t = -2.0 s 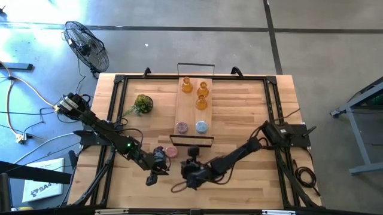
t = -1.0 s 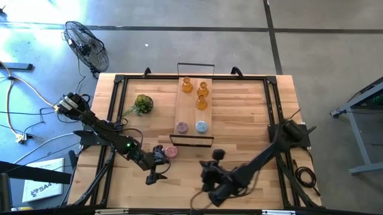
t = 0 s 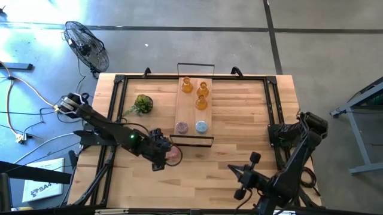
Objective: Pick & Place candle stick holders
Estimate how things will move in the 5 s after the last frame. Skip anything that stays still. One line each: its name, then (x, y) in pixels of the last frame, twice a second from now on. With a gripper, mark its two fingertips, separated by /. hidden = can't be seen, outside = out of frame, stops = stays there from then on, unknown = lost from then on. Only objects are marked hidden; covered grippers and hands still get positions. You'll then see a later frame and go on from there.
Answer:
robot's left gripper: (168, 143)/(170, 159) (168, 144)/(170, 158) (172, 145)/(174, 159) (171, 147)/(173, 161) (172, 145)/(174, 159) (172, 145)/(174, 159) (173, 147)/(175, 158) (164, 153)/(166, 164) (153, 148)/(157, 159) (169, 133)/(172, 146) (174, 94)/(179, 105)
robot's right gripper: (228, 165)/(228, 165) (229, 164)/(229, 164) (229, 164)/(229, 164) (229, 164)/(229, 164) (229, 164)/(229, 164) (229, 165)/(229, 165) (228, 166)/(228, 166) (228, 166)/(228, 166) (227, 170)/(227, 170) (227, 171)/(227, 171) (228, 173)/(228, 173)

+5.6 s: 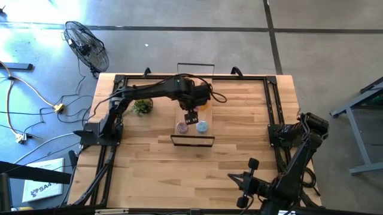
robot's left gripper: (191, 104)/(193, 114) (190, 112)/(192, 122) (191, 118)/(193, 127) (190, 116)/(193, 129) (188, 102)/(190, 118) (159, 107)/(162, 120) (132, 114)/(132, 115) (130, 116)/(130, 116) (134, 132)/(134, 132) (141, 143)/(141, 143) (144, 140)/(144, 140)
robot's right gripper: (228, 174)/(228, 174) (231, 179)/(231, 179) (232, 179)/(232, 179) (232, 179)/(232, 179) (231, 175)/(231, 175) (231, 165)/(231, 165) (247, 148)/(247, 148) (259, 127)/(259, 127) (256, 139)/(256, 139) (252, 144)/(252, 144) (247, 139)/(247, 139)

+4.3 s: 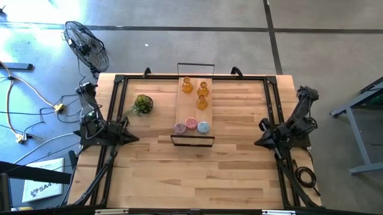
robot's left gripper: (138, 139)/(138, 139) (142, 142)/(142, 142) (148, 135)/(148, 135) (151, 128)/(151, 128) (152, 124)/(152, 124) stops
robot's right gripper: (254, 143)/(254, 143) (249, 141)/(249, 141) (244, 135)/(244, 135) (242, 130)/(242, 130) (240, 120)/(240, 120) stops

